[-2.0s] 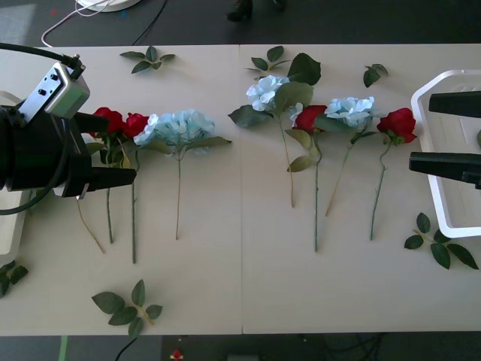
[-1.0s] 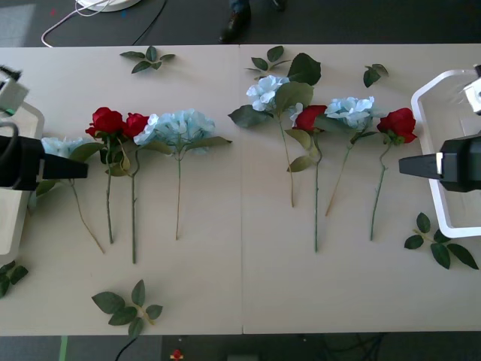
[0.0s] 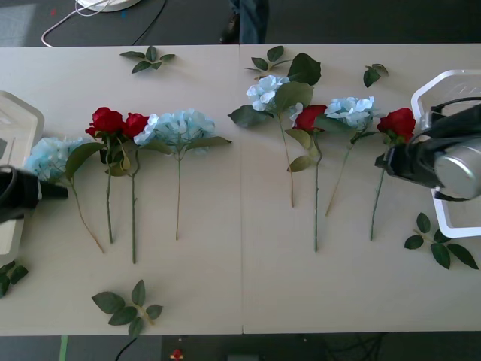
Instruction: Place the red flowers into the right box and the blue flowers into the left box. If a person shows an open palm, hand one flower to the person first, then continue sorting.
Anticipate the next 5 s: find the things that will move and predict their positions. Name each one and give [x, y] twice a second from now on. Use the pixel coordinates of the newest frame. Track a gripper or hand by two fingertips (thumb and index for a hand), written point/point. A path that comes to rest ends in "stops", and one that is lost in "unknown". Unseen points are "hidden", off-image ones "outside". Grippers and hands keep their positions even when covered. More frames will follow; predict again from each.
red rose: [390, 158] [390, 158] [383, 155] [378, 118] [375, 73] [342, 44] [294, 25] [278, 17] hidden hidden hidden
human hand: outside outside [207, 41]/[205, 63] [219, 38]/[200, 79] [232, 35]/[194, 98] [254, 41]/[228, 96] [281, 67]/[287, 87] [267, 65]/[274, 80] [240, 2]/[235, 9] outside outside
robot's left gripper: [64, 196]/[26, 213] [82, 176]/[48, 194] [96, 185]/[63, 203] [95, 195]/[61, 212] [95, 195]/[61, 212] [95, 195]/[61, 212] [95, 195]/[61, 212] [95, 195]/[61, 212] [95, 195]/[61, 212] [98, 199]/[64, 215] [96, 204]/[61, 220]
robot's right gripper: [379, 162]/[419, 174] [358, 156]/[389, 164] [372, 159]/[373, 159] [365, 146]/[365, 146] [362, 75]/[362, 75] [330, 23]/[330, 22] outside outside outside [311, 84]/[355, 82] [361, 160]/[403, 169]

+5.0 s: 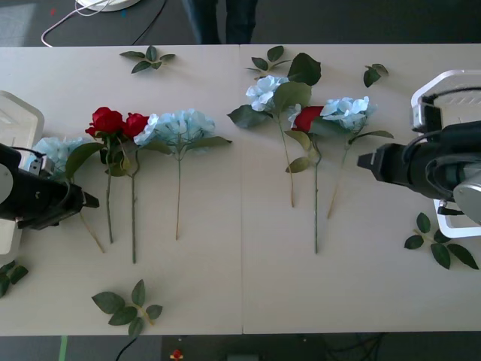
blue hydrangea: [347, 139] [347, 139] [347, 139] [347, 139] [343, 136] [342, 112] [351, 67] [318, 41] [280, 32] [266, 28] [260, 29]
blue hydrangea: [66, 178] [64, 178] [62, 178] [60, 164] [46, 118] [24, 83] hidden hidden hidden hidden hidden
human hand: outside outside outside outside outside outside [220, 42]/[173, 107] [230, 48]/[194, 107] [254, 54]/[247, 87] [262, 56]/[268, 73] [258, 57]/[264, 72]
robot's left gripper: [96, 204]/[61, 220] [91, 204]/[55, 220] [80, 201]/[64, 208] [72, 201]/[71, 201] [64, 140]/[64, 140] [11, 115]/[11, 115] outside outside stops
robot's right gripper: [361, 160]/[403, 169] [345, 158]/[382, 167] [323, 149]/[358, 157] [340, 153]/[344, 154] [342, 152]/[342, 153] [338, 128]/[339, 128] [350, 70]/[350, 70] [291, 7]/[291, 7] outside outside [232, 7]/outside

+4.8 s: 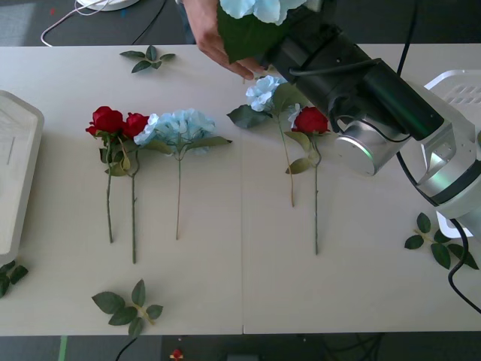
red rose: [310, 164] [310, 164] [310, 164] [310, 164] [310, 164] [313, 162] [315, 155] [322, 134] [320, 54] [272, 21] [262, 16]
human hand: [258, 57]/[264, 72] outside outside outside outside [232, 4]/[226, 16] [235, 33]/[212, 70] [232, 66]/[197, 124] [230, 74]/[203, 124] [251, 68]/[262, 94] [250, 62]/[262, 85]
robot's right gripper: outside [229, 28]/[271, 5] [304, 106]/[343, 99] [342, 160]/[383, 166] [302, 154]/[337, 159] [307, 142]/[325, 144] [308, 141]/[309, 141] [322, 108]/[323, 108] [322, 11]/[323, 11] outside outside

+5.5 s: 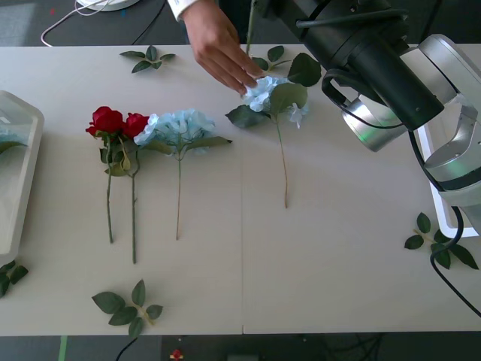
red rose: [253, 11] [228, 8] hidden hidden hidden hidden hidden hidden hidden hidden hidden
blue hydrangea: [272, 123] [272, 123] [272, 123] [272, 123] [272, 123] [276, 122] [281, 106] [278, 74] [274, 54] [269, 34] [265, 18]
human hand: [249, 57]/[262, 75] [238, 32]/[228, 42] outside outside outside [235, 70]/[188, 134] [227, 87]/[187, 147] [228, 82]/[196, 138] [242, 76]/[223, 120] [255, 69]/[250, 102] [265, 63]/[271, 86]
robot's left gripper: outside outside outside [18, 123]/outside [54, 153]/[11, 160] [89, 158]/[47, 167] [100, 159]/[58, 166] stops
robot's right gripper: outside outside [314, 135]/[358, 134] [296, 159]/[336, 159] [268, 139]/[304, 139] [278, 135]/[291, 135] [279, 130]/[279, 130] [277, 80]/[277, 80] [273, 23]/[273, 23] [258, 4]/[258, 4] [256, 2]/[256, 1]

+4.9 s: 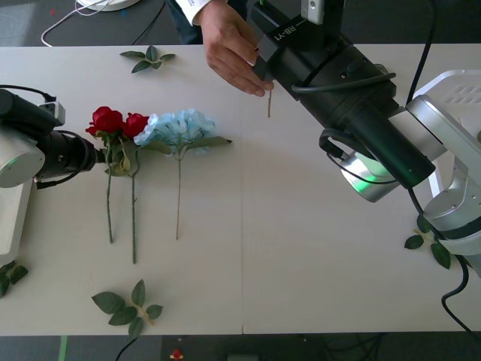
red rose: [107, 158] [107, 158] [107, 158] [107, 158] [107, 158] [104, 153] [88, 126] [72, 100] [58, 81] [79, 72] [191, 75]
human hand: [266, 64]/[271, 87] [260, 60]/[265, 79] outside outside outside outside outside outside [277, 26]/[232, 94] [273, 15]/[226, 81] [272, 7]/[224, 67]
robot's left gripper: [100, 159]/[59, 166] [100, 159]/[59, 166] [100, 159]/[59, 166] [104, 166]/[63, 172] [121, 182]/[82, 186] [120, 178]/[100, 180] [112, 177]/[112, 177] [83, 135]/[82, 135] [63, 107]/[63, 107] [90, 85]/[90, 85] [199, 89]/[198, 89]
robot's right gripper: [256, 2]/[257, 2] [253, 2]/outside [230, 15]/outside [262, 44]/[308, 32] [301, 72]/[347, 57] [358, 129]/[389, 103] [393, 170]/[404, 121] [398, 186]/[403, 127] stops

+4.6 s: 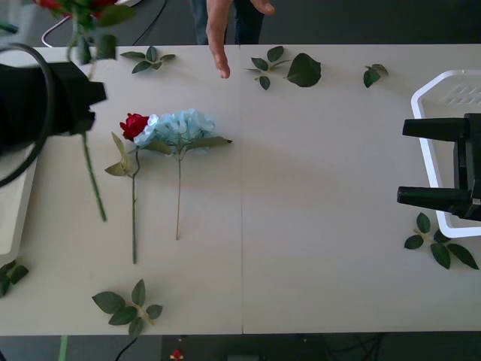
red rose: [84, 69] [218, 77] [264, 73] [310, 69] [334, 68] [347, 69] [349, 69] [349, 69] [349, 69] [349, 69] [340, 68]
human hand: [272, 12]/[225, 77] [272, 5]/[224, 64] [271, 14]/[221, 73] [270, 23]/[217, 81] [259, 18]/[211, 76] [256, 18]/[210, 78] [255, 20]/[208, 82] [255, 21]/[209, 83] [250, 21]/[207, 79] [252, 24]/[207, 86] [253, 25]/[208, 87]
robot's left gripper: [97, 91]/[96, 91] [229, 104]/[228, 104] [303, 93]/[302, 93] [316, 87]/[315, 87] [333, 93]/[333, 93] [350, 98]/[349, 98] stops
robot's right gripper: [399, 187]/[404, 128] [399, 187]/[404, 128] [399, 187]/[404, 128] [436, 195]/[420, 148] [432, 220]/[381, 193] [407, 206]/[363, 161] [364, 194]/[327, 154] [316, 183]/[287, 151] [294, 179]/[265, 142] [283, 171]/[269, 154] [273, 163]/[273, 162]

